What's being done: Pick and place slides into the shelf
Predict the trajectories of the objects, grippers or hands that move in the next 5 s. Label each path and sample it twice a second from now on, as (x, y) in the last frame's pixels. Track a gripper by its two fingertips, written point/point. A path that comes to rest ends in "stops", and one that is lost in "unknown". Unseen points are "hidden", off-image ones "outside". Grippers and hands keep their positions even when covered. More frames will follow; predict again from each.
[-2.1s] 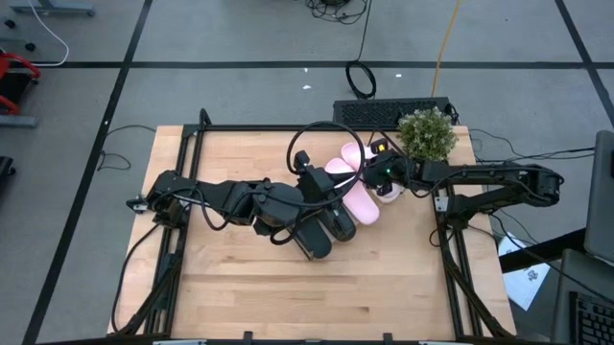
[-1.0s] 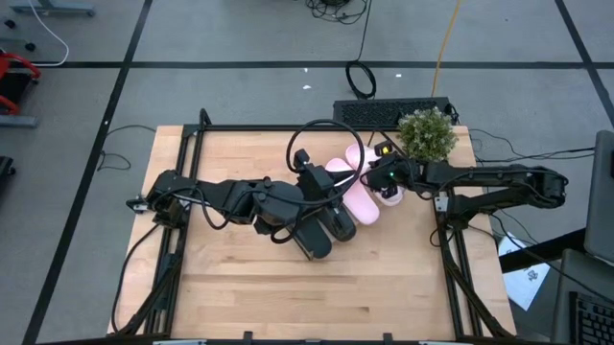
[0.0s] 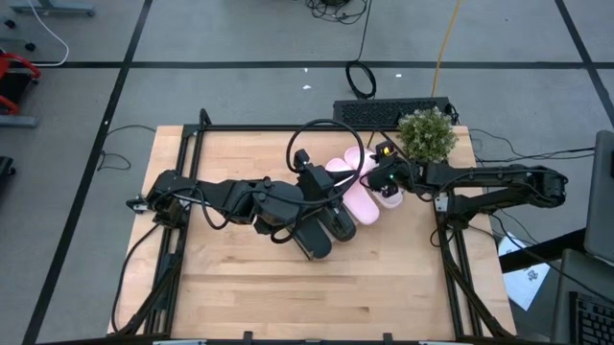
robot's left gripper: (357, 170)/(360, 174) (357, 170)/(360, 174) (357, 170)/(360, 173) (316, 182)/(319, 185) (266, 198)/(268, 203) (251, 214)/(252, 219) (234, 232)/(235, 236) (245, 251)/(243, 255) (242, 229)/(241, 232) (235, 220)/(234, 223) (233, 211)/(232, 214)
robot's right gripper: (372, 166)/(371, 156) (374, 169)/(372, 157) (376, 167)/(376, 155) (406, 143)/(413, 131) (433, 119)/(448, 107) (448, 111)/(460, 104) (438, 149)/(442, 135) (442, 182)/(439, 165) (435, 187)/(433, 171) (444, 188)/(438, 172) (431, 202)/(429, 185)

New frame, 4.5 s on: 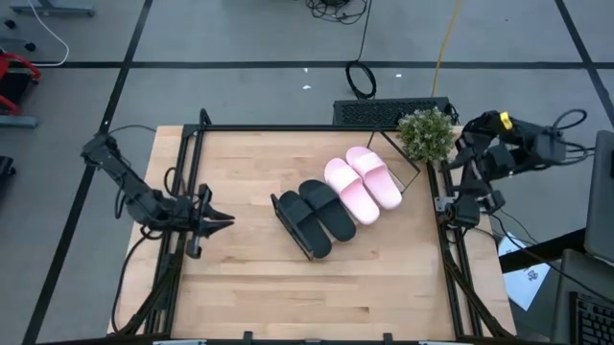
robot's left gripper: (235, 220)/(234, 223) (233, 211)/(232, 214) (233, 205)/(233, 209) (233, 203)/(233, 207) (233, 205)/(233, 209) (234, 206)/(233, 209) (234, 209)/(233, 213) (232, 207)/(231, 210) (233, 203)/(232, 206) (234, 204)/(233, 207) (233, 210)/(233, 214)
robot's right gripper: (444, 188)/(438, 172) (431, 202)/(429, 185) (439, 181)/(435, 164) (434, 183)/(431, 167) (436, 161)/(439, 145) (436, 167)/(439, 150) (434, 193)/(434, 176) (480, 251)/(462, 239) (473, 260)/(456, 247) (432, 234)/(423, 218) (403, 212)/(399, 197)

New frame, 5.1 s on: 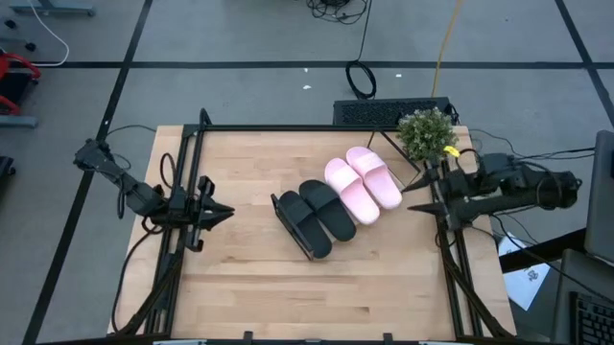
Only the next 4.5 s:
robot's right gripper: (406, 208)/(401, 192) (424, 203)/(419, 188) (420, 205)/(415, 192) (399, 223)/(393, 211) (394, 226)/(388, 215) (387, 220)/(383, 208) stops

